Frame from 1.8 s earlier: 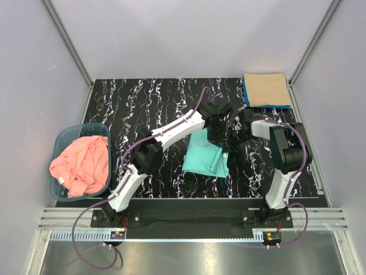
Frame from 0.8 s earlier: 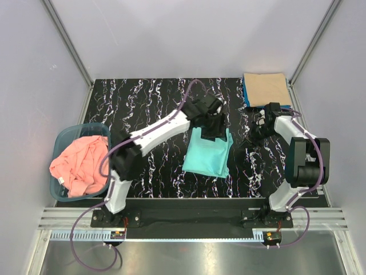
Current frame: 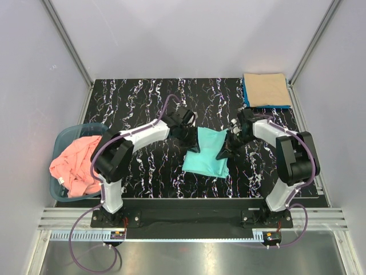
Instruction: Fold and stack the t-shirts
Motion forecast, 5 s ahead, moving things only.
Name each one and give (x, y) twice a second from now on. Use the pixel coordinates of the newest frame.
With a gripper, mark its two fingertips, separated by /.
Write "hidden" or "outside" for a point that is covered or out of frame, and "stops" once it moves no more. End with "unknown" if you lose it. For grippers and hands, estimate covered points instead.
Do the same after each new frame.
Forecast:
turquoise t-shirt: (208, 152) (208, 152) (208, 152) (213, 156) (212, 160) (212, 161) (209, 159) (206, 157) stops
robot's left gripper: (197, 151)/(199, 151) (193, 156)/(196, 156) (191, 162)/(194, 162) (192, 174)/(196, 174) (222, 174)/(230, 174) (185, 129)/(197, 131) (184, 149)/(187, 149) (171, 161)/(182, 159) (173, 158)/(183, 156) (178, 157)/(185, 156) (179, 158)/(185, 157)
robot's right gripper: (217, 158)/(217, 158) (231, 165)/(231, 165) (218, 169)/(218, 169) (226, 165)/(226, 165) (238, 162)/(242, 166) (234, 182)/(240, 190) (230, 168)/(236, 175) (228, 130)/(243, 137) (193, 119)/(201, 119) (188, 131)/(194, 130) (187, 135)/(193, 135)

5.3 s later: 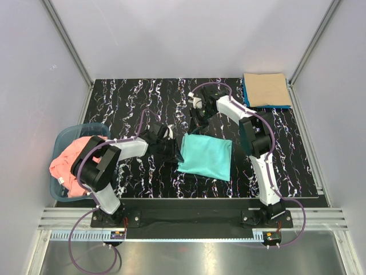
turquoise t-shirt: (206, 156) (206, 155) (207, 155) (207, 155) (208, 155) (207, 155) (207, 155) (207, 155) (207, 154) (207, 153) (203, 146)
robot's left gripper: (180, 161)/(183, 160) (180, 163)/(184, 162) (180, 145)/(183, 145) (194, 138)/(194, 138) (192, 141)/(193, 141) (188, 144)/(190, 144) (206, 165)/(213, 174) (210, 184)/(211, 193) (219, 179)/(219, 186) (221, 175)/(221, 176) (215, 167)/(215, 167)
robot's right gripper: (189, 134)/(190, 134) (186, 134)/(188, 134) (209, 125)/(221, 127) (222, 144)/(222, 144) (230, 148)/(230, 148) (238, 150)/(241, 151) (232, 145)/(249, 152) (234, 151)/(251, 160) (235, 151)/(251, 160) (233, 149)/(248, 160) (226, 146)/(238, 158)

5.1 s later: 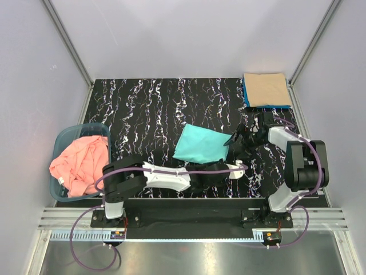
turquoise t-shirt: (202, 145) (202, 145) (202, 146) (210, 143) (236, 124) (252, 105) (257, 92) (258, 88) (260, 87) (262, 86) (264, 87)
robot's left gripper: (215, 163)/(215, 163) (214, 161)/(214, 161) (214, 159)/(214, 159) (205, 152)/(213, 163) (173, 151)/(185, 158) (162, 153)/(174, 159) (162, 154)/(173, 161) (161, 155)/(172, 161) (161, 155)/(172, 162) (161, 156)/(172, 163) (162, 159)/(172, 165)
robot's right gripper: (225, 145)/(236, 157) (221, 142)/(230, 155) (221, 144)/(225, 151) (225, 138)/(225, 138) (247, 107)/(247, 107) (259, 86)/(259, 86) (267, 70)/(267, 70) (271, 65)/(271, 65) (277, 67)/(277, 67) (277, 71)/(277, 71) (279, 74)/(279, 74)

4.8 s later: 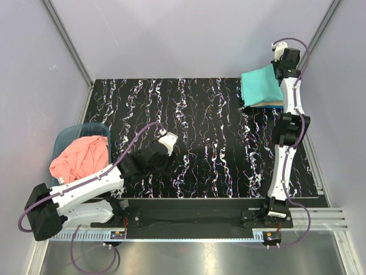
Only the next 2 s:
robot's left gripper: (161, 158)/(172, 164) (162, 160)/(172, 166) (158, 151)/(169, 156) (153, 153)/(166, 157) (160, 172)/(167, 168)
robot's right gripper: (280, 72)/(280, 72) (282, 75)/(283, 75) (263, 75)/(281, 73) (217, 114)/(230, 123) (222, 156)/(227, 168)

